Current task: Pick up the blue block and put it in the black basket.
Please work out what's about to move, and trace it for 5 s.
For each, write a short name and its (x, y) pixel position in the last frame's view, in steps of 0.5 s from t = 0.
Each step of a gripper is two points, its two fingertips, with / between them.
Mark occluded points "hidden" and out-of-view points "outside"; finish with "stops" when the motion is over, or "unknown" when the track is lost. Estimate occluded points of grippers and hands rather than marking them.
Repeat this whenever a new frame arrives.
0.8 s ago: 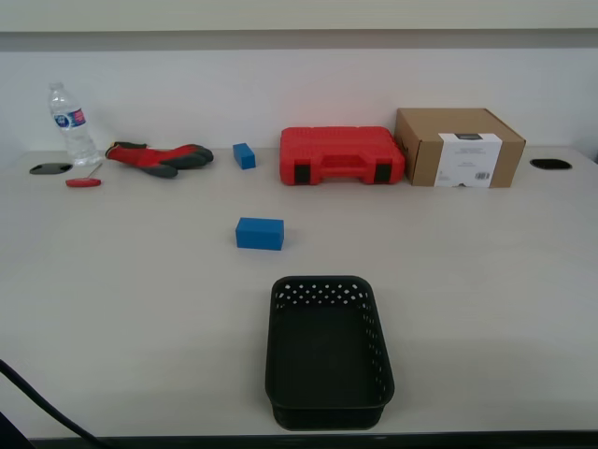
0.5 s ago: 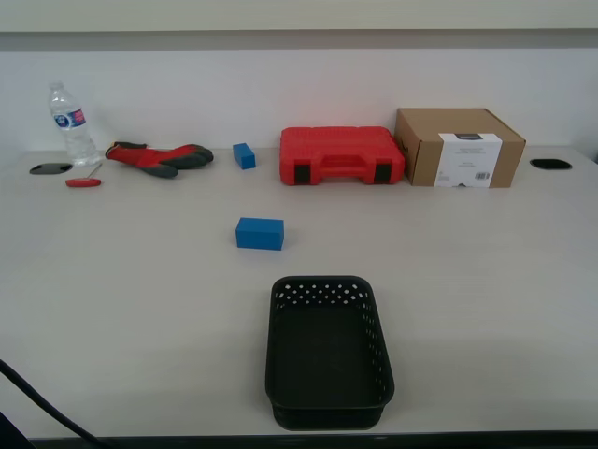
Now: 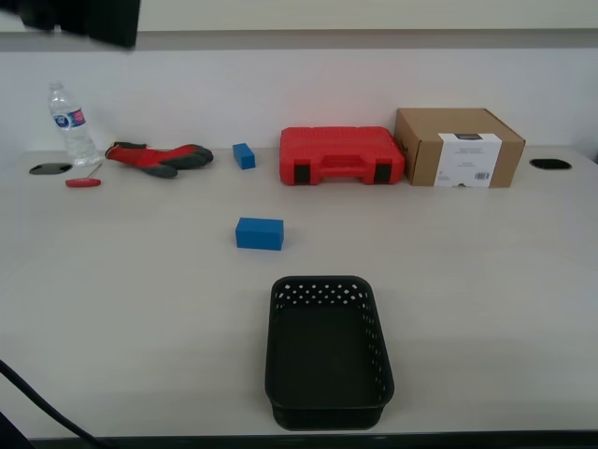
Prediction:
blue block: (260, 234) (260, 234) (258, 233) (257, 232) (249, 227) (235, 216) (235, 216) (242, 198) (291, 185) (322, 284) (314, 326)
robot's left gripper: (111, 50)/(111, 50) (208, 206)/(208, 206) (241, 210)/(244, 217) (263, 233)/(271, 254) (256, 247)/(257, 253) (254, 212)/(264, 235) (241, 189)/(243, 192) (225, 228)/(235, 243) (272, 186)/(283, 193) (295, 310)/(303, 328) (294, 271)/(312, 300)

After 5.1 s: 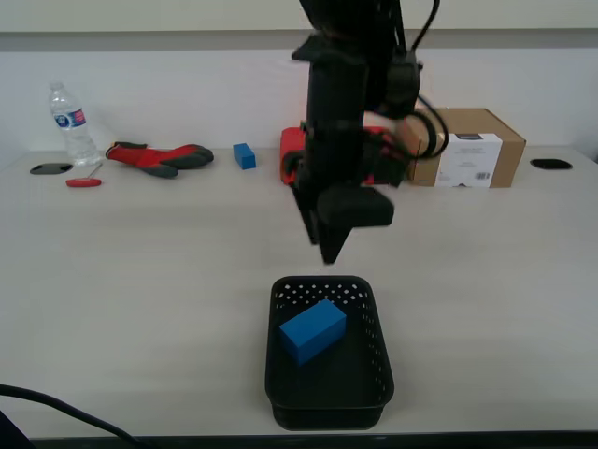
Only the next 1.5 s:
robot's left gripper: (319, 245)/(331, 261) (353, 219)/(353, 219) stops

